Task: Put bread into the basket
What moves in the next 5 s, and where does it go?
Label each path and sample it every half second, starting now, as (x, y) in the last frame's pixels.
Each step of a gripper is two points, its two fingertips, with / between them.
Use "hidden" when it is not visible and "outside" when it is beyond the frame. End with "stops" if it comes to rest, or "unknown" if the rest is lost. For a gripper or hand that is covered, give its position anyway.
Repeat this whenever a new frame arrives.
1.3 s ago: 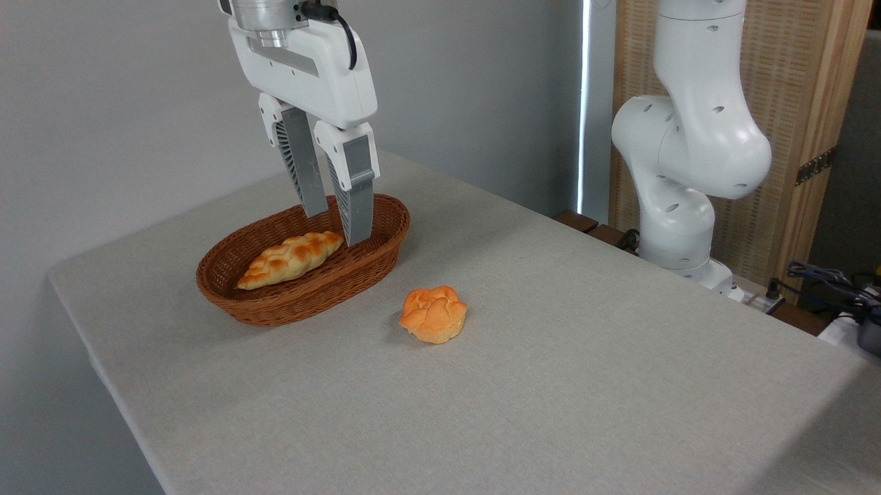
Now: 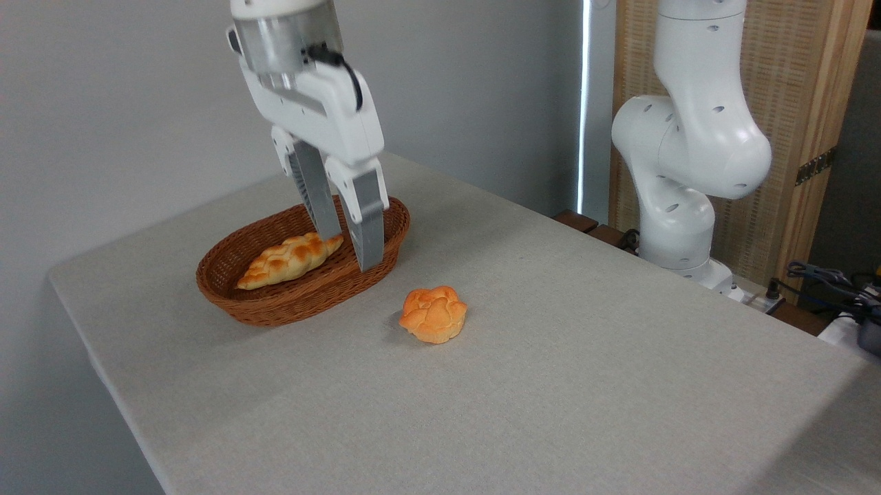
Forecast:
round orange bread roll: (434, 313) (434, 313) (434, 313) (434, 313) (435, 313) (431, 309) (380, 238) (356, 234) (340, 236) (339, 245) (339, 245)
robot gripper: (370, 268)/(330, 238) (398, 309)/(366, 279) (427, 322)/(401, 293) (444, 324)/(421, 296) (445, 322)/(428, 301) (440, 316)/(424, 297) (392, 241)/(370, 223) (368, 235)/(346, 219) (352, 233)/(328, 219) (337, 234)/(306, 216) (315, 247)/(278, 220)

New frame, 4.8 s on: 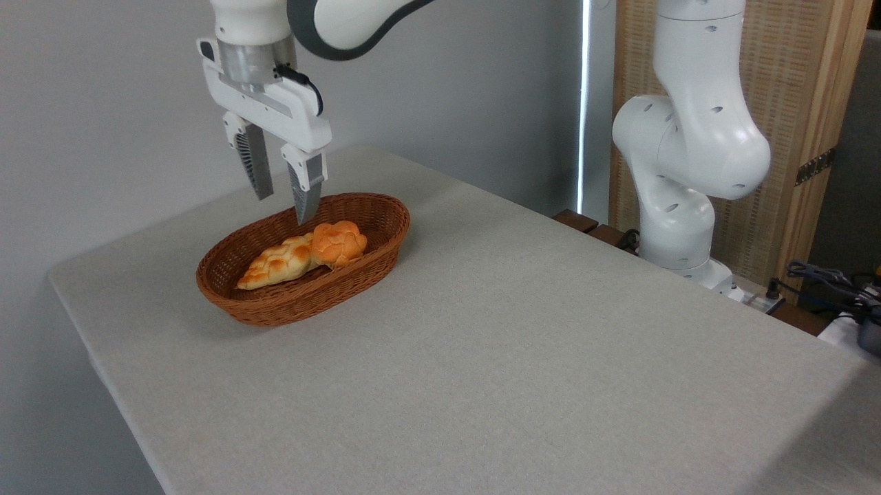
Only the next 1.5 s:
robot gripper: (304, 223)/(264, 198) (330, 283)/(297, 253) (359, 246)/(322, 219) (373, 257)/(330, 228)

